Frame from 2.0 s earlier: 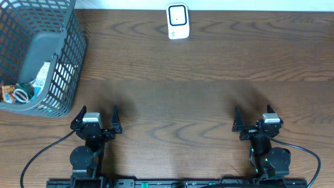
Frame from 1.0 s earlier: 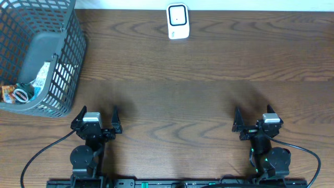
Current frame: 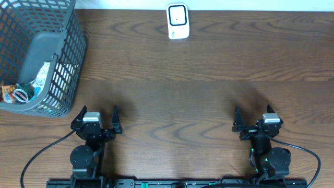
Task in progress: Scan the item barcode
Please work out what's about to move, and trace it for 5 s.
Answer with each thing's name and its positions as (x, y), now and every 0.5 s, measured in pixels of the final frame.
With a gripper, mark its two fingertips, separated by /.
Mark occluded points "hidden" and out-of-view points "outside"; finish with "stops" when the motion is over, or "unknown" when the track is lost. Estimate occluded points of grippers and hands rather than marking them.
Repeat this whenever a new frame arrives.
white snack bag: (54, 84) (54, 84) (54, 84) (54, 84) (54, 84) (54, 84) (54, 84) (54, 84) (54, 84) (54, 84) (44, 68)
robot's left gripper: (88, 107)/(115, 107) (87, 107)/(115, 107) (99, 97)/(128, 107) (74, 86)/(111, 99) outside outside/(22, 35) (8, 69)/(37, 62) (29, 88)/(55, 83) (35, 85)/(59, 82) (43, 92)/(65, 89) (46, 88)/(55, 87)

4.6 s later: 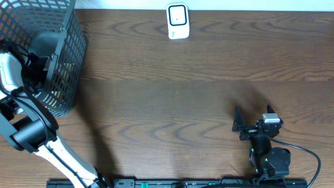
white snack bag: (54, 84) (42, 65) (26, 44) (34, 23) (104, 28) (156, 47) (170, 61) (185, 76) (185, 77) (194, 80) (194, 80)
robot's left gripper: (41, 91)/(63, 89) (48, 86)/(51, 85) (21, 44)/(23, 43) outside (115, 25)/(117, 24) (165, 58)/(167, 57) (178, 75)/(188, 74) (178, 57)/(179, 57) (183, 71)/(184, 71) (185, 81)/(186, 81) (195, 67)/(196, 67)

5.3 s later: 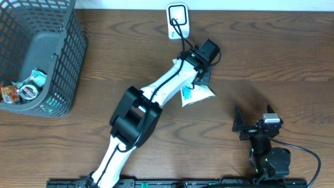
robot's left gripper: (196, 79)/(197, 79) (195, 78)/(196, 78) (196, 82)/(197, 82) (203, 91)/(204, 91) (198, 58)/(201, 58) (194, 87)/(200, 88) (187, 83)/(195, 86) (158, 42)/(182, 47) (42, 11)/(75, 0) outside/(13, 38) (15, 72)/(35, 60)

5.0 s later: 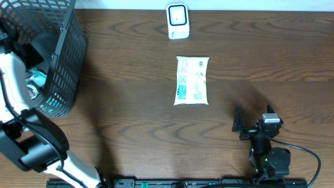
small teal packet: (33, 80) (33, 80) (33, 80) (33, 80) (33, 80) hidden (11, 20) (51, 36) (101, 57) (150, 77) (163, 89)
dark green packet with white ring label: (29, 91) hidden hidden hidden hidden (35, 97) stops
robot's left gripper: (15, 72)/(35, 60) (32, 75)/(50, 65) (32, 79)/(49, 69) (29, 84)/(46, 73) (37, 82)/(38, 82) (38, 68)/(39, 68) (13, 30)/(14, 29) (55, 19)/(56, 18) (150, 51)/(151, 51) (166, 77)/(167, 77) (165, 78)/(176, 81)

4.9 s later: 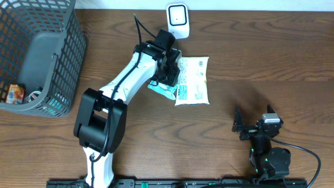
small teal packet: (163, 89) (163, 89) (163, 89) (164, 88) (164, 89) (164, 88) (165, 86) (166, 85) (166, 85) stops
robot's left gripper: (165, 79)/(176, 82) (160, 76)/(169, 76) (156, 89)/(166, 84) (154, 92)/(162, 85) (158, 87)/(159, 87) (160, 77)/(161, 77) (156, 75)/(164, 77) (158, 83)/(170, 85) (162, 80)/(173, 83) (160, 75)/(171, 78) (156, 50)/(173, 55)

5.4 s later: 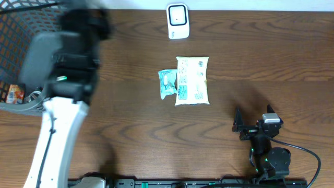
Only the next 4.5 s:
robot's left gripper: (72, 12)/(96, 7) outside/(4, 27) (13, 71)/(29, 56) (24, 91)/(43, 72) (12, 88)/(32, 75) (4, 90)/(28, 84) outside/(24, 88) (5, 99)/(28, 95) (8, 98)/(26, 95) (18, 99)/(24, 98)

